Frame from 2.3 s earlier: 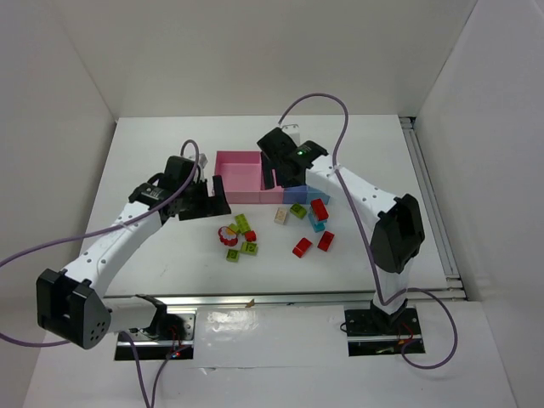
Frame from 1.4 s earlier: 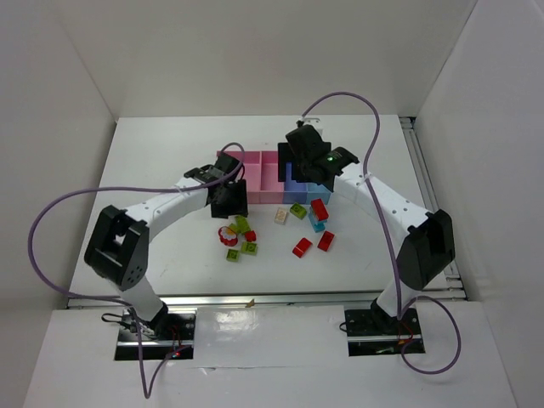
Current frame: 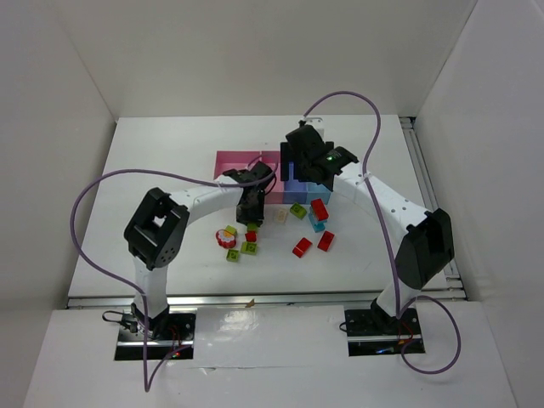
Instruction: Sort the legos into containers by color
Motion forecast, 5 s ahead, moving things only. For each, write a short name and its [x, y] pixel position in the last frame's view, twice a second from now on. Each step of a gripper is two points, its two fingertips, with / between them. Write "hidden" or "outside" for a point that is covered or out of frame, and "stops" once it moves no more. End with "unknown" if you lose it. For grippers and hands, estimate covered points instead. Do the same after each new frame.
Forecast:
long lime green brick: [252, 224] [246, 175] [248, 177] hidden [248, 177] [248, 177] [248, 177] hidden [248, 177] [248, 177] hidden
small lime green brick: [232, 255] [232, 255] [232, 255] [232, 255] [232, 255] [232, 255] [232, 255] hidden [235, 172] [232, 190] hidden
robot's left gripper: [248, 223]/[256, 224] [241, 173]/[250, 173] [228, 168]/[251, 167] [254, 202]/[274, 205] [243, 239]/[264, 247] [223, 254]/[243, 256] [222, 257]/[239, 257] [237, 235]/[247, 235] [233, 171]/[243, 170] [232, 176]/[254, 175] [237, 196]/[261, 197]
robot's right gripper: [289, 173]/[318, 172] [302, 167]/[332, 169] [306, 180]/[337, 182] [314, 196]/[344, 198] [327, 194]/[357, 201] [325, 196]/[355, 202] [324, 196]/[354, 202] [325, 195]/[354, 200] [325, 192]/[355, 197] [317, 202]/[346, 203] [312, 207]/[339, 206]

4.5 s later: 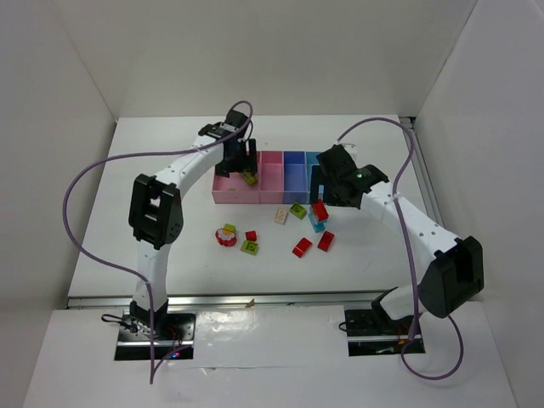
red rectangular brick: [319, 209] [319, 209] [318, 211] [319, 192] [303, 177] [288, 168] [285, 170] [285, 169] [293, 166] [279, 169] [270, 175]
teal rounded picture brick: [315, 217] [315, 217] [315, 217] [311, 197] [292, 181] [275, 171] [272, 173] [270, 172] [248, 162] [238, 162] [236, 166]
plain teal brick: [317, 224] [317, 224] [316, 224] [308, 204] [282, 187] [261, 177] [258, 181] [254, 180] [235, 172] [224, 172] [222, 175]
robot's left gripper: [230, 176]/[253, 174] [238, 195]/[262, 196] [234, 203]/[257, 203] [235, 184]/[259, 183] [250, 186]/[258, 183] [257, 182]/[259, 180] [270, 183]/[269, 182] [271, 183]/[270, 182] [248, 173]/[250, 170] [233, 171]/[238, 169] [231, 175]/[236, 173]
robot's right gripper: [318, 200]/[347, 202] [312, 206]/[341, 206] [312, 209]/[325, 208] [314, 192]/[325, 193] [292, 167]/[299, 169] [283, 163]/[287, 164] [279, 166]/[283, 167] [279, 167]/[283, 168] [288, 162]/[295, 165] [274, 165]/[283, 167] [264, 157]/[282, 161]

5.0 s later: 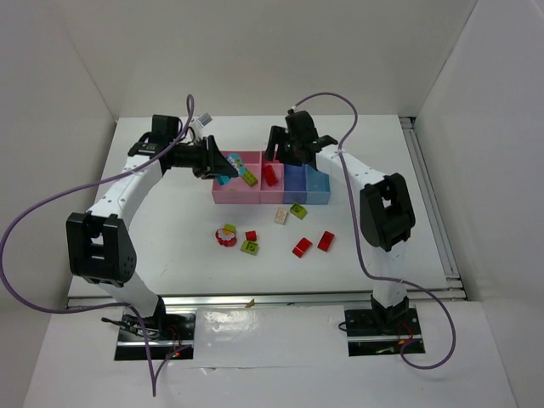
teal rounded picture brick: [235, 166] [244, 163] [253, 158] [256, 160] [268, 156] [300, 149] [316, 166] [319, 182] stops
plain teal brick: [222, 175] [230, 172] [238, 169] [241, 171] [243, 172] [243, 170] [258, 195] [263, 210] [263, 217] stops
robot's left gripper: [231, 175]/[236, 173] [243, 174]/[246, 172] [252, 169]/[253, 169] [255, 171]/[256, 171] [255, 172]/[257, 171] [254, 171]/[257, 170] [264, 185]/[271, 185] [266, 209]/[274, 211] [260, 212]/[276, 216] [258, 213]/[278, 217] [253, 203]/[277, 210]
robot's right gripper: [264, 158]/[282, 161] [269, 147]/[284, 148] [258, 159]/[264, 155] [255, 161]/[258, 160] [261, 160]/[265, 159] [300, 146]/[309, 149] [317, 168]/[327, 170] [317, 166]/[335, 169] [333, 168]/[352, 173] [333, 172]/[352, 177] [326, 191]/[352, 197]

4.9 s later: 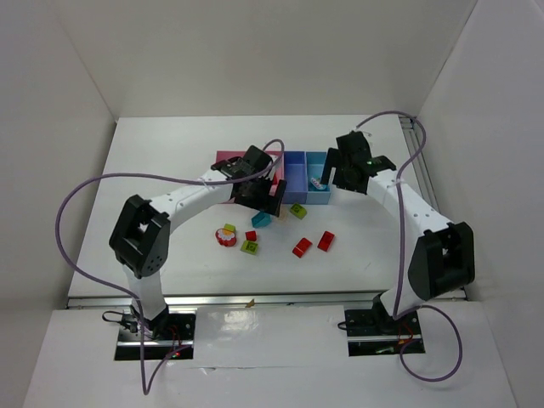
red rectangular brick: [326, 241] [326, 241] [322, 241] [307, 200] [285, 171] [273, 170] [271, 174] stops
red rounded flower brick: [225, 237] [225, 237] [225, 237] [225, 237] [225, 237] [225, 237] [225, 237] [225, 237] [225, 237] [230, 194] [242, 176]
small lime green brick: [230, 229] [230, 229] [230, 229] [230, 229] [230, 229] [230, 229] [230, 229] [230, 229] [228, 228] [230, 186] [241, 166]
robot's left gripper: [253, 206]/[276, 214] [240, 181]/[267, 184] [221, 178]/[247, 177] [206, 192]/[231, 187] [200, 230]/[223, 222] [202, 231]/[226, 225] [216, 221]/[239, 222] [223, 224]/[240, 226] [223, 227]/[235, 229] [226, 196]/[236, 197] [242, 162]/[251, 161]
robot's right gripper: [327, 182]/[353, 188] [315, 231]/[339, 237] [316, 239]/[329, 242] [308, 206]/[318, 208] [277, 163]/[286, 164] [262, 162]/[281, 163] [280, 155]/[300, 156] [298, 157]/[318, 159] [299, 159]/[319, 162] [300, 163]/[322, 165] [263, 169]/[285, 165]

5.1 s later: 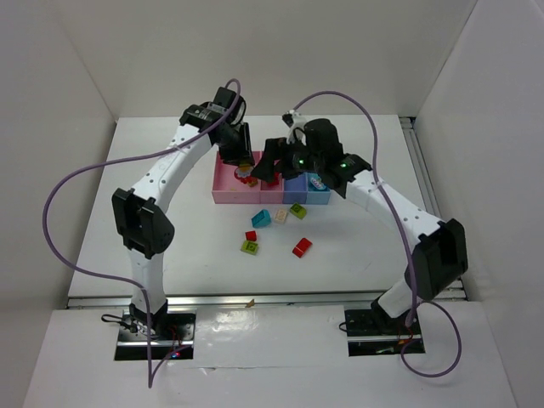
red rounded flower brick: [246, 174] [248, 172] [248, 171] [258, 177] [270, 164] [273, 157] [271, 165] stops
small lime green brick: [245, 164] [245, 162] [246, 160] [242, 156] [237, 160] [234, 178] [233, 187] hidden hidden hidden hidden
robot's left gripper: [242, 164]/[251, 163] [245, 163]/[254, 161] [245, 161]/[254, 159] [241, 152]/[250, 149] [232, 160]/[241, 158] [220, 163]/[245, 158] [218, 155]/[244, 150] [214, 180]/[240, 178] [225, 227]/[251, 229] [236, 232]/[260, 233] [239, 238]/[258, 239]
robot's right gripper: [252, 173]/[272, 169] [245, 165]/[263, 166] [248, 167]/[256, 168] [251, 174]/[259, 175] [269, 157]/[278, 159] [273, 153]/[282, 154] [274, 152]/[286, 154] [302, 210]/[326, 213] [292, 246]/[314, 248] [295, 248]/[312, 251] [300, 245]/[311, 246]

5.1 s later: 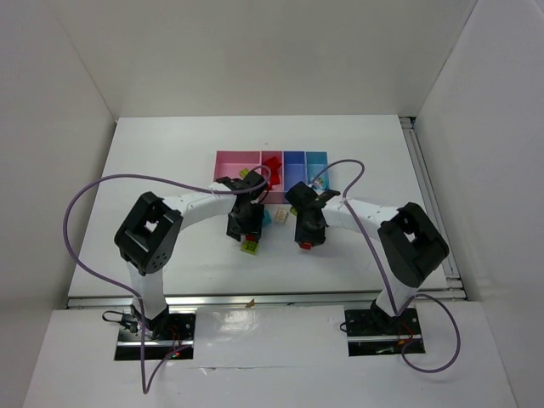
red rectangular brick: [306, 241] [299, 203] [276, 175] [272, 179] stops
small red brick: [251, 235] [247, 235] [229, 208] hidden [267, 172] [270, 176] [269, 176] [269, 176] [269, 176] hidden hidden
lime green printed brick: [249, 247] [249, 247] [249, 247] [249, 247] [249, 247] [249, 247] [249, 247] [249, 247] hidden hidden [226, 177]
robot's left gripper: [240, 239]/[256, 240] [243, 238]/[253, 238] [227, 210]/[237, 210] [239, 181]/[249, 180] [264, 175]/[276, 173] [259, 170]/[280, 168] [212, 188]/[235, 185] [171, 172]/[195, 163] [168, 172]/[191, 162] [156, 173]/[179, 161] [158, 174]/[180, 163]
robot's right gripper: [302, 242]/[312, 244] [297, 202]/[308, 203] [273, 172]/[284, 173] [269, 166]/[287, 168] [337, 157]/[356, 164] [336, 177]/[353, 183] [272, 230]/[293, 224] [244, 259]/[260, 242] [250, 245]/[256, 238] [241, 165]/[250, 161] [237, 173]/[256, 166]

